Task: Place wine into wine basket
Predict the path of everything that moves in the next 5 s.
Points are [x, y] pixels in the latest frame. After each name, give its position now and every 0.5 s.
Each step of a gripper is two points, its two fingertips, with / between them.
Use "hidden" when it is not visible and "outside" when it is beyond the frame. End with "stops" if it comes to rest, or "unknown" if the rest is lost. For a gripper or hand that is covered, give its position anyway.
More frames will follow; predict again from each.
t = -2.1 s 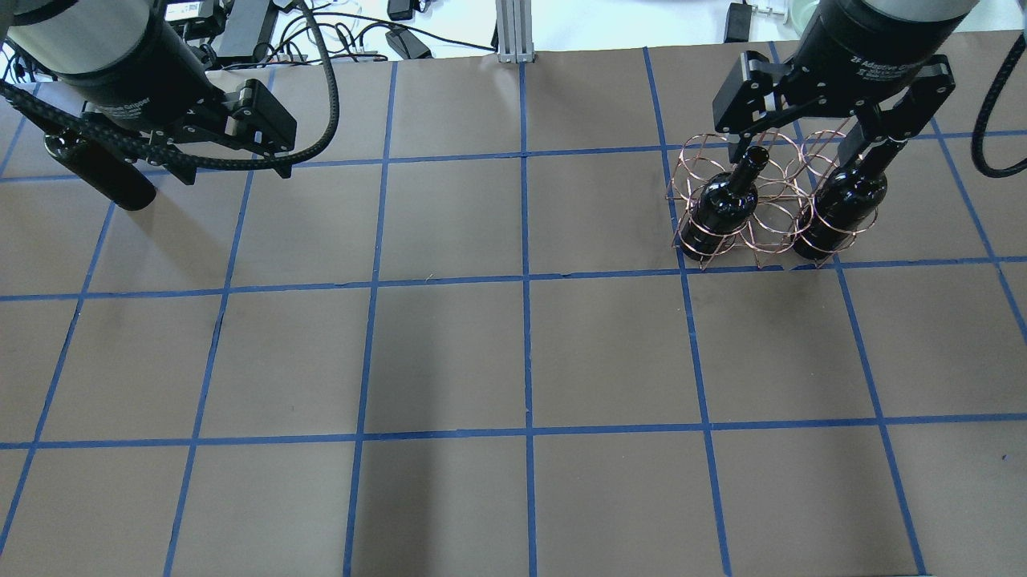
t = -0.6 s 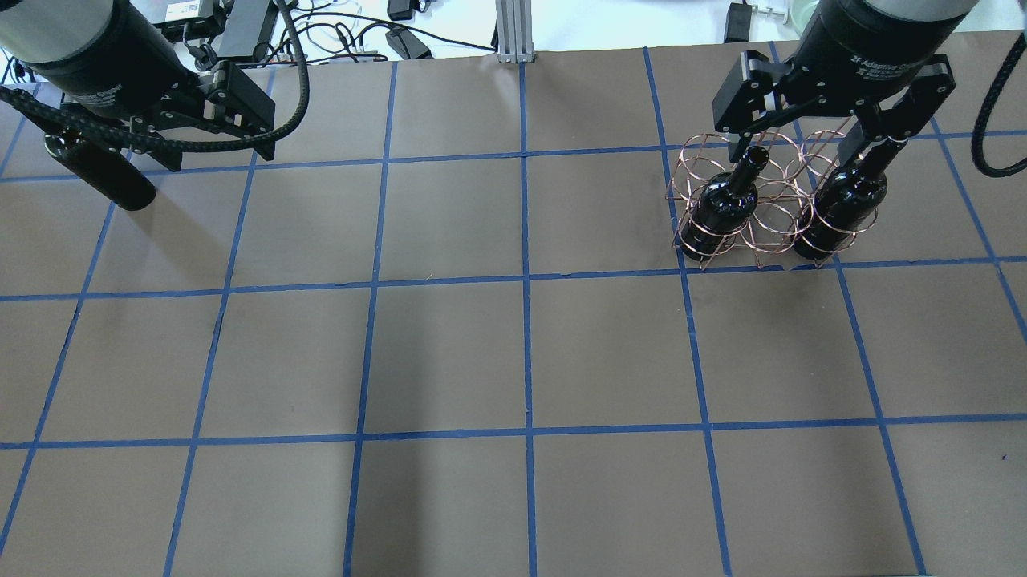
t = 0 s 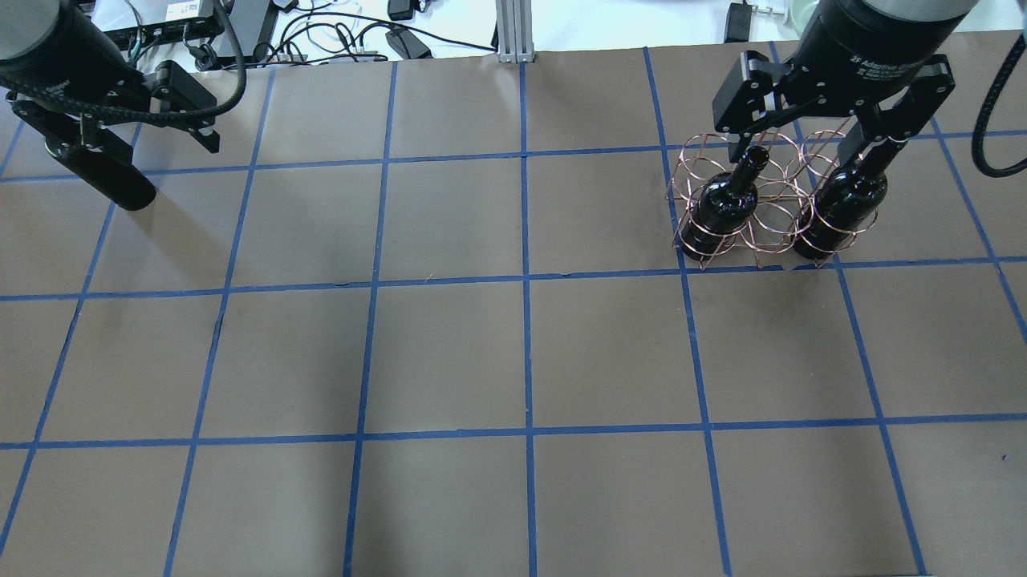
robot's left gripper: [133, 158]/[213, 145] [63, 116]/[135, 98] outside/[50, 91] outside/[19, 106] outside/[30, 110] outside/[45, 102] outside/[54, 102] [13, 110]/[61, 105] [20, 113]/[63, 109] [23, 114]/[61, 111] [36, 117]/[56, 115]

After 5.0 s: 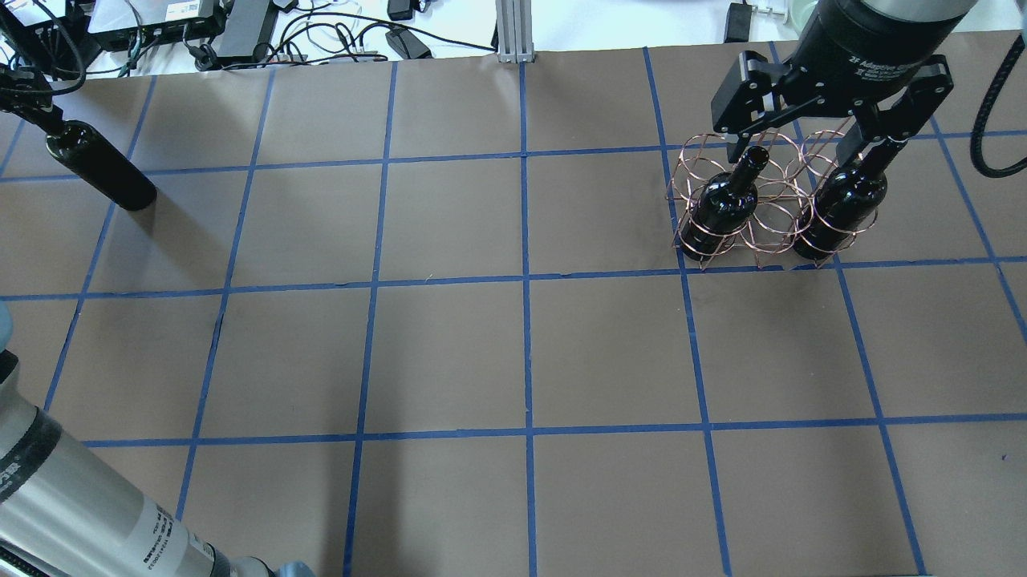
dark wine bottle: [95, 159] [108, 140] [185, 148] [271, 159] [332, 180] [348, 217] [365, 254] [373, 271] [375, 272] [376, 273] [378, 279]
robot's left gripper: [36, 117]/[56, 115] [44, 95]/[65, 93] [120, 59]/[142, 55] [213, 90]/[237, 85] [295, 140]/[319, 134] [325, 188]/[349, 182] [341, 218]/[364, 213] [339, 226]/[362, 221] [340, 226]/[363, 222] [341, 227]/[365, 223] [327, 228]/[371, 219]

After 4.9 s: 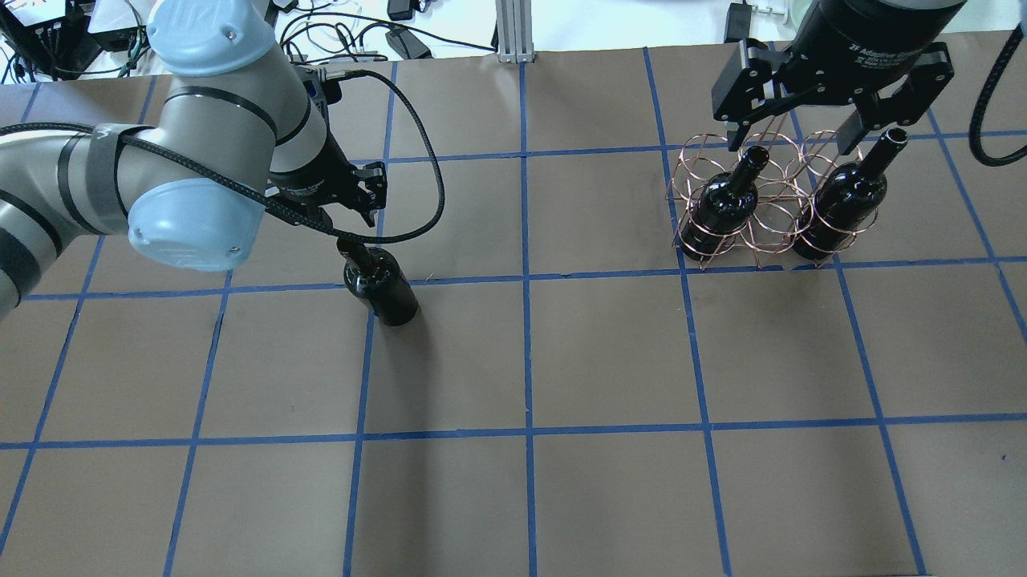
robot's left gripper: [334, 228]/[367, 221] [285, 197]/[361, 183] [192, 135]/[275, 121] [112, 138]/[193, 123] [77, 154]/[157, 143] [75, 169]/[154, 157] [64, 174]/[143, 160] stops
robot's right gripper: [736, 144]/[838, 148] [730, 143]/[832, 147] [664, 125]/[763, 135] [540, 127]/[631, 143] [420, 150]/[502, 165] [340, 198]/[415, 202] [330, 223]/[401, 216] [316, 235]/[386, 226] [322, 242]/[380, 236] [338, 243]/[366, 240] [343, 238]/[369, 235]

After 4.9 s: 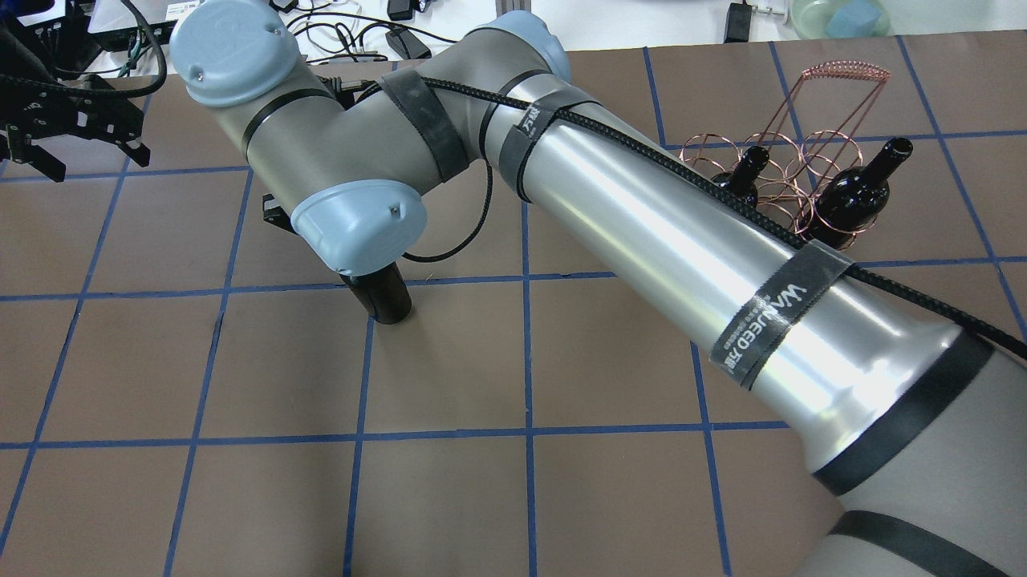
dark wine bottle: [369, 276] [421, 274] [536, 286] [682, 300] [787, 287] [836, 226] [827, 165] [812, 149] [807, 158] [794, 176] [787, 191]
robot's left gripper: [66, 175]/[145, 161] [85, 176]/[164, 159] [169, 170]/[250, 152] [211, 175]/[294, 163] [227, 185]/[309, 174] [232, 183]/[313, 173] stops
robot's right gripper: [341, 239]/[366, 236] [389, 225]/[416, 223] [520, 242]/[549, 239] [679, 259]/[709, 254] [811, 223]/[843, 219] [865, 163]/[897, 159] [856, 86]/[887, 82] [836, 80]/[865, 77] [832, 89]/[860, 86] [816, 106]/[842, 102] [802, 131]/[827, 127]

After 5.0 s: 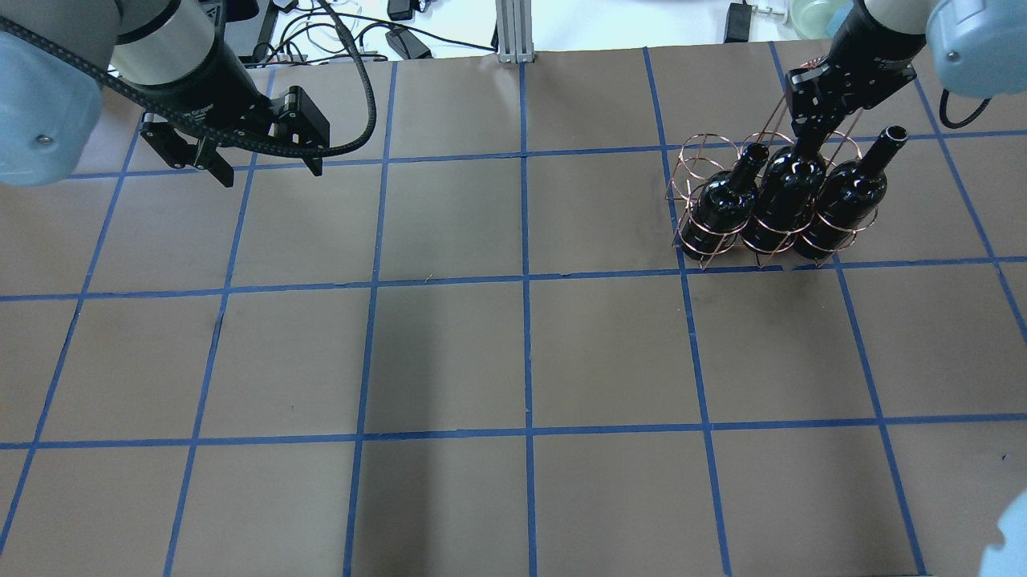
robot's left gripper: [235, 180]/[316, 170] [236, 172]/[316, 162] [232, 167]/[314, 156] [227, 165]/[310, 156] [223, 163]/[306, 157] stops
robot's right gripper: [802, 131]/[827, 127] [802, 117]/[864, 108] [837, 130]/[935, 120] [798, 164]/[903, 163] [791, 69]/[893, 68] [760, 105]/[855, 105] [703, 125]/[794, 118] [696, 105]/[785, 98] [696, 115]/[784, 107] [696, 132]/[784, 125] [695, 143]/[782, 136]

